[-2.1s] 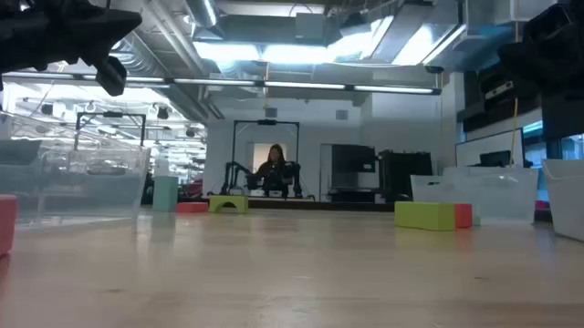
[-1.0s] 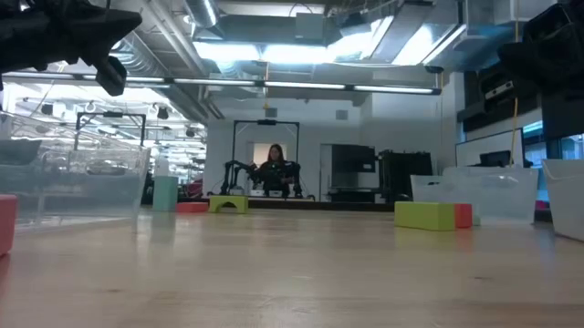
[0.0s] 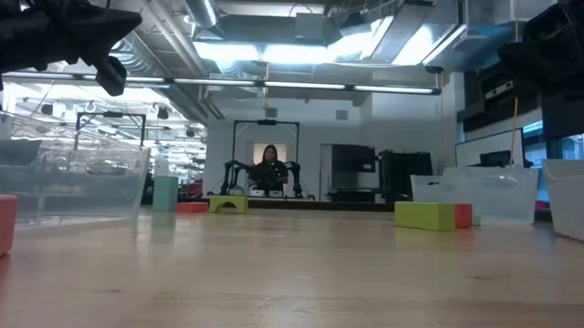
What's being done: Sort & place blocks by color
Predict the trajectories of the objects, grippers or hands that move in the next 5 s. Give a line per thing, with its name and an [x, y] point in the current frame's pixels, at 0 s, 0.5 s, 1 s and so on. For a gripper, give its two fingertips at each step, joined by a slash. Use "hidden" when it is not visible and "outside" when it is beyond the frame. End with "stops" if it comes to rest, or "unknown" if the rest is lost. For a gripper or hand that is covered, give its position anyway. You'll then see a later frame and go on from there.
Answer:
robot's left gripper: [140, 18]/[140, 18] [140, 18]/[140, 18] [140, 18]/[140, 18] [140, 18]/[140, 18] [140, 18]/[139, 18] [139, 18]/[139, 18] [140, 18]/[140, 18] [140, 18]/[140, 18] [140, 18]/[140, 18] [145, 25]/[145, 25] [156, 19]/[155, 17]

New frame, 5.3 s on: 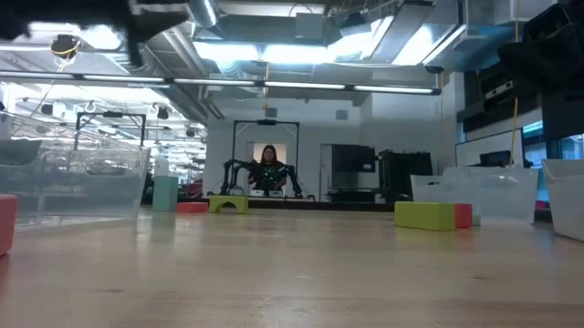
tall teal block: [165, 194] [165, 194] [165, 194] [165, 194] [165, 194] [165, 194] [165, 194] [165, 194] [165, 194] [182, 138] [204, 69]
robot's left gripper: [195, 16]/outside [261, 43]/[273, 26] [228, 73]/[245, 65] [188, 102]/[210, 98] [168, 138]/[190, 138] [160, 157]/[181, 157] [161, 170]/[182, 169] [160, 175]/[181, 174] [157, 188]/[179, 189] [162, 190]/[176, 191] [195, 122]/[205, 118]

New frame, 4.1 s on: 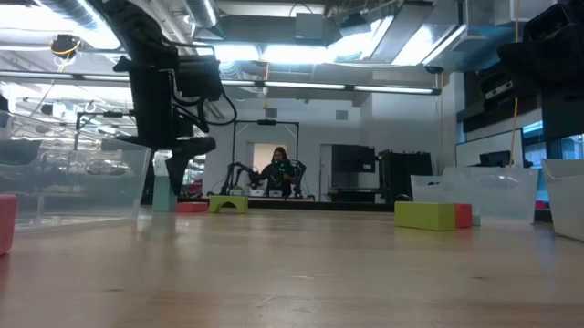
tall teal block: [165, 194] [187, 124] [208, 55] [218, 4] hidden hidden [44, 20] [53, 140] [41, 185] [38, 191] [37, 191]
robot's left gripper: [157, 191]/[178, 192] [163, 189]/[175, 190] [206, 92]/[214, 86] outside outside outside [42, 26]/[20, 3] [57, 140]/[33, 137] [48, 176]/[23, 176] [53, 176]/[20, 177] [63, 162]/[34, 158]

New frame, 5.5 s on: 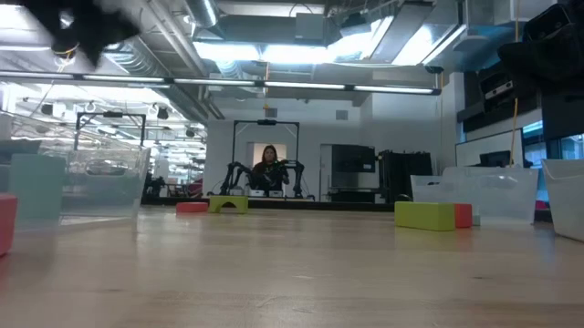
translucent plastic bin: [475, 196] [475, 196] [475, 196] [475, 196] [475, 196] [475, 196] [475, 196] [475, 196] [474, 196] [459, 195] [459, 195]
robot's left gripper: [102, 63]/[76, 47] outside outside outside outside outside outside outside stops
robot's right gripper: [502, 49]/[500, 50] [502, 49]/[500, 50] [502, 49]/[500, 50] outside outside outside [438, 56]/[441, 66] [484, 141]/[511, 156] [464, 179]/[491, 191] [434, 171]/[455, 183] [440, 173]/[460, 187]

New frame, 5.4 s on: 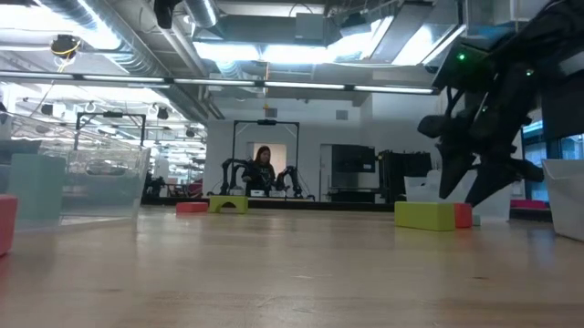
small teal block: [467, 220] [465, 220] hidden hidden [462, 182] [380, 102] [298, 21] hidden hidden hidden hidden
robot's left gripper: outside outside outside outside outside outside [245, 16]/outside [268, 0]/outside outside outside outside
robot's right gripper: [441, 196]/[464, 206] [439, 206]/[460, 214] [444, 210]/[460, 214] [453, 225]/[465, 225] [459, 176]/[462, 182] [333, 39]/[338, 54] outside/[276, 13] outside outside outside outside/[343, 35]

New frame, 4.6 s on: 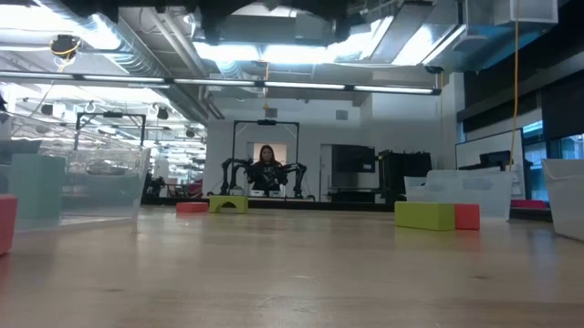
robot's left gripper: outside outside outside outside [111, 39]/[100, 19] [3, 159]/outside [16, 183]/outside [15, 162]/outside outside outside outside
robot's right gripper: outside outside/[355, 38] outside/[358, 9] outside/[357, 2] stops

